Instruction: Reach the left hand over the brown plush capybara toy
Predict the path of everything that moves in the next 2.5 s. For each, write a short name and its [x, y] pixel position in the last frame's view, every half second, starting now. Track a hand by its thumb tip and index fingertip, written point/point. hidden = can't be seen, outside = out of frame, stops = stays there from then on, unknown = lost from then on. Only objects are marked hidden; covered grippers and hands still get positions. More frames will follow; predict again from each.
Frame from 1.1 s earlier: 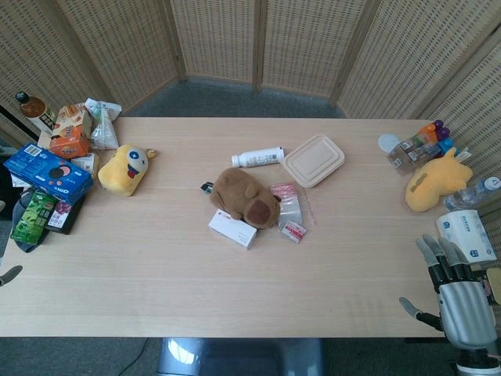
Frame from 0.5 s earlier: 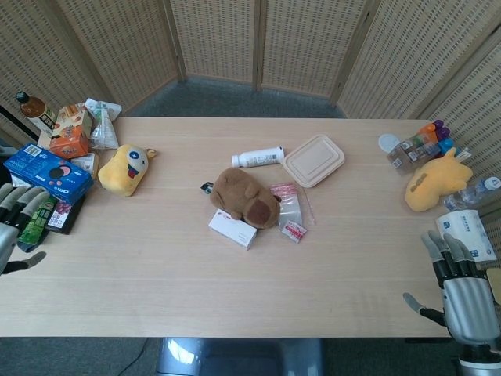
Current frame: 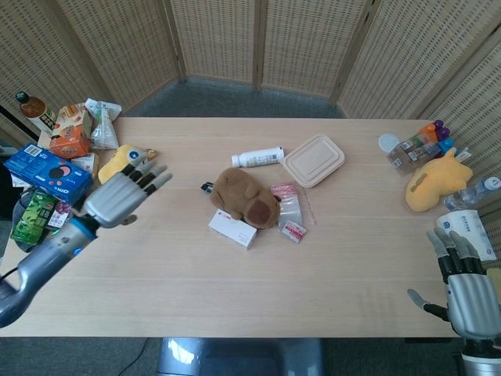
brown plush capybara: [244, 197] [245, 198] [248, 199] [258, 201] [271, 189] [278, 167]
left robot hand: [136, 217]/[171, 175] [200, 202]/[231, 168] [229, 204]/[255, 175] [236, 204]/[257, 185] [244, 196]/[267, 171] [245, 179]/[271, 146]
right robot hand: [409, 291]/[429, 232] [420, 284]/[444, 227] [429, 281]/[456, 224] [429, 281]/[458, 223] [426, 284]/[454, 225] [424, 287]/[452, 228]

